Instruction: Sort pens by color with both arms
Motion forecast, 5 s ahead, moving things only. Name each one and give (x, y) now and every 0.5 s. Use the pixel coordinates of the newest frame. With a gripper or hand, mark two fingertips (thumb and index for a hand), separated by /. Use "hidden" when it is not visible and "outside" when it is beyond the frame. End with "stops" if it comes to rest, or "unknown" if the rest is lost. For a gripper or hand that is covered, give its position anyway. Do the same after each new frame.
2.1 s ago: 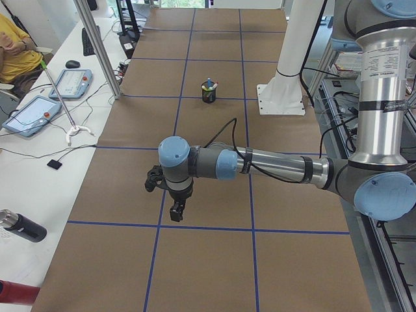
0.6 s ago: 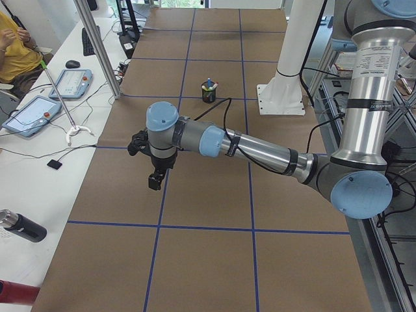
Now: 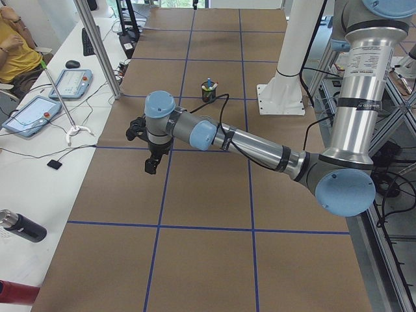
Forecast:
blue marker pen: (209, 88) (209, 88) (209, 88) (209, 88) (209, 88) (209, 88) (209, 88) (209, 88) (209, 87) (209, 83) (208, 79)
hand on the left: (18, 37)/(23, 42) (20, 35)/(25, 40) (23, 34)/(29, 39) (31, 36)/(37, 42) (34, 38)/(39, 44) stops
hand on the right: (6, 7)/(1, 10) (10, 19)/(4, 23) (15, 29)/(9, 33) (26, 34)/(20, 39) (31, 37)/(25, 42) stops
robot's left gripper: (153, 172)/(165, 155) (155, 159)/(166, 143) (158, 151)/(167, 135) (159, 147)/(169, 131) stops
robot's right gripper: (195, 10)/(194, 7) (191, 23)/(191, 21) (197, 40)/(196, 38) (202, 56)/(200, 54) (206, 69)/(204, 68) (206, 77)/(205, 76) (207, 80)/(206, 79) (209, 82)/(208, 81) (209, 82)/(209, 81) (210, 80)/(209, 79) (207, 69)/(207, 69)

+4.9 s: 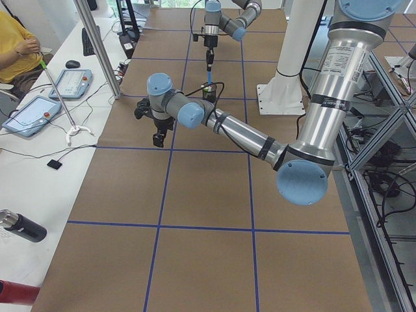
blue marker pen: (209, 79) (200, 75) (190, 71) (179, 69) (168, 70) (156, 70) hidden hidden hidden (161, 82) (161, 82)
robot's left gripper: (161, 146)/(170, 131) (161, 146)/(170, 130) (161, 146)/(170, 131) (161, 146)/(170, 131) (162, 147)/(171, 132) (161, 148)/(171, 133) (161, 145)/(170, 129) (160, 143)/(169, 128) (161, 134)/(168, 118) (175, 111)/(178, 96) (195, 96)/(195, 82)
robot's right gripper: (208, 71)/(208, 71) (206, 61)/(205, 60) (196, 59)/(196, 58) (175, 60)/(176, 59) (160, 60)/(161, 59) (155, 65)/(157, 63) (160, 71)/(161, 69) (159, 73)/(163, 69) (160, 73)/(165, 68) (167, 65)/(171, 58) (175, 55)/(177, 47)

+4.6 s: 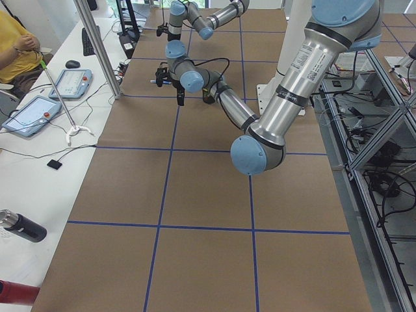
white marker with red cap: hidden (210, 92) (210, 92) (210, 92) (210, 92) (210, 91) (211, 90) (212, 88) (212, 83) (213, 76) (211, 70)
robot's left gripper: (181, 106)/(182, 91) (200, 93)/(199, 80) (213, 88)/(209, 77) (216, 85)/(211, 76) (215, 85)/(213, 79) (216, 85)/(215, 82) (218, 85)/(217, 83) (218, 84)/(217, 82) (223, 77)/(222, 75) (227, 67)/(226, 65) (219, 65)/(219, 63)
robot's right gripper: (169, 62)/(173, 56) (176, 53)/(178, 45) (178, 50)/(180, 43) stops

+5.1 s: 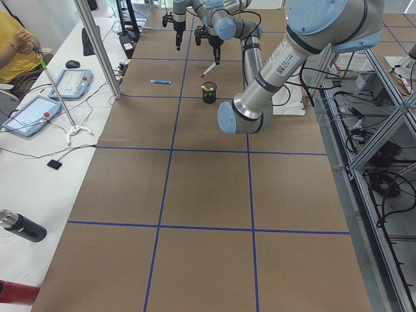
white marker with red cap: (209, 70) (188, 72) (168, 74) (151, 76) (148, 81) (151, 83) (156, 84) (157, 85) stops
robot's left gripper: (217, 65)/(217, 63) (193, 68)/(193, 65) (171, 77)/(171, 75) (160, 76)/(161, 74) (156, 82)/(157, 80) (160, 84)/(161, 82) (164, 84)/(165, 82) (165, 84)/(166, 82) (164, 85)/(167, 76) (164, 78)/(167, 68) (164, 79)/(167, 68)

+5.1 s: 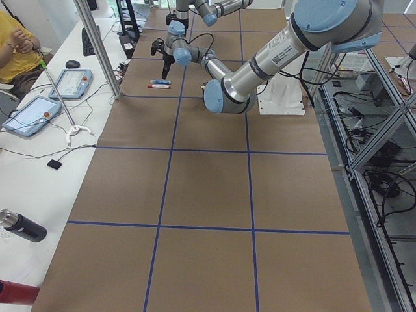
hand on the left: (21, 31)/(27, 37) (16, 36)/(21, 41) (17, 39)/(22, 43) (19, 34)/(24, 38) (21, 27)/(27, 32) (22, 23)/(27, 28) stops
hand on the right: (23, 43)/(17, 49) (22, 39)/(15, 43) (23, 39)/(17, 44) (23, 39)/(17, 44) (22, 39)/(16, 44) (20, 38)/(13, 43) (17, 37)/(10, 41) stops
robot's left gripper: (164, 79)/(167, 69) (167, 90)/(172, 78) (167, 104)/(175, 92) (160, 118)/(170, 107) (155, 126)/(166, 114) stops
robot's right gripper: (182, 49)/(184, 43) (185, 51)/(188, 46) (191, 61)/(196, 55) (205, 73)/(211, 64) (207, 86)/(214, 76) (212, 90)/(216, 81) (210, 90)/(213, 83) (209, 93)/(212, 86) stops

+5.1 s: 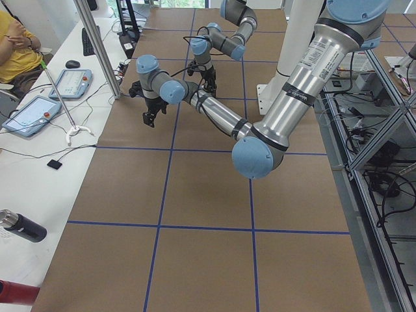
green highlighter: (208, 93) (208, 93) (208, 88) (207, 81) (192, 76) (174, 72) hidden hidden hidden hidden (160, 94)
robot's left gripper: (153, 126)/(164, 114) (153, 126)/(164, 114) (153, 126)/(164, 114) (153, 126)/(164, 114) (153, 125)/(165, 113) (154, 124)/(165, 112) (155, 123)/(165, 111) (155, 122)/(165, 109) (155, 121)/(165, 109) (155, 122)/(165, 109) (156, 118)/(164, 105)
robot's right gripper: (213, 93)/(214, 88) (213, 92)/(214, 89) (213, 89)/(214, 87) (217, 77)/(218, 75) (207, 67)/(208, 65) (185, 68)/(186, 66) (167, 75)/(168, 73) (162, 82)/(163, 81) (164, 87)/(164, 85) (164, 89)/(165, 85) (163, 87)/(165, 79)

